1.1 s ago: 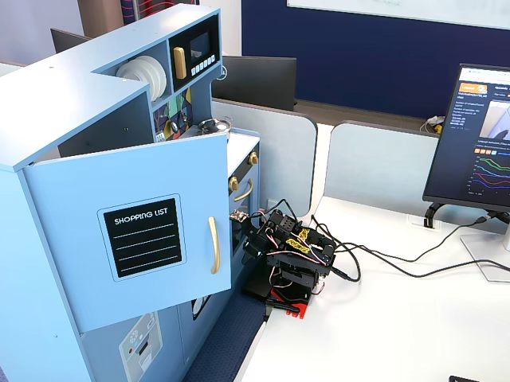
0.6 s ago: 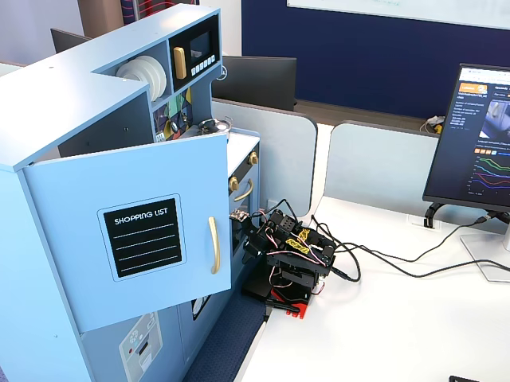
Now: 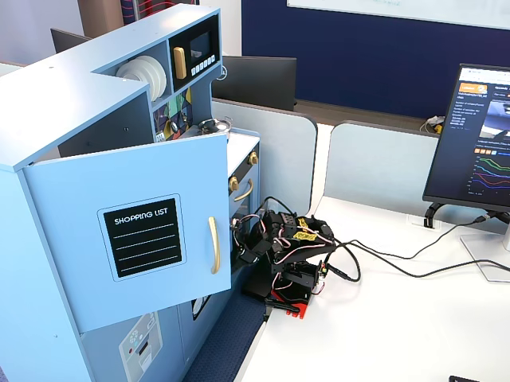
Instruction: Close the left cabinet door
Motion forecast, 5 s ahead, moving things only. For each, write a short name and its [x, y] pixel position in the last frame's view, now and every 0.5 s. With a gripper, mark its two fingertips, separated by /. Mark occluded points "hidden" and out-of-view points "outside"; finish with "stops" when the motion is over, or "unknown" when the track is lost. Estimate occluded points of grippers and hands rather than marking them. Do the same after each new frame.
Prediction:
light blue cabinet door with shopping list: [137, 228] [137, 228] [137, 228] [135, 225] [133, 222] [131, 219] [118, 213] [105, 207] stops
black robot gripper: [227, 273]/[230, 275] [232, 267]/[239, 271] [237, 261]/[247, 267] [227, 264]/[238, 270] [213, 270]/[225, 276] [199, 275]/[211, 282] [170, 258]/[178, 265] [140, 240]/[145, 248] [170, 243]/[173, 249] [215, 251]/[217, 254] [241, 262]/[243, 265]

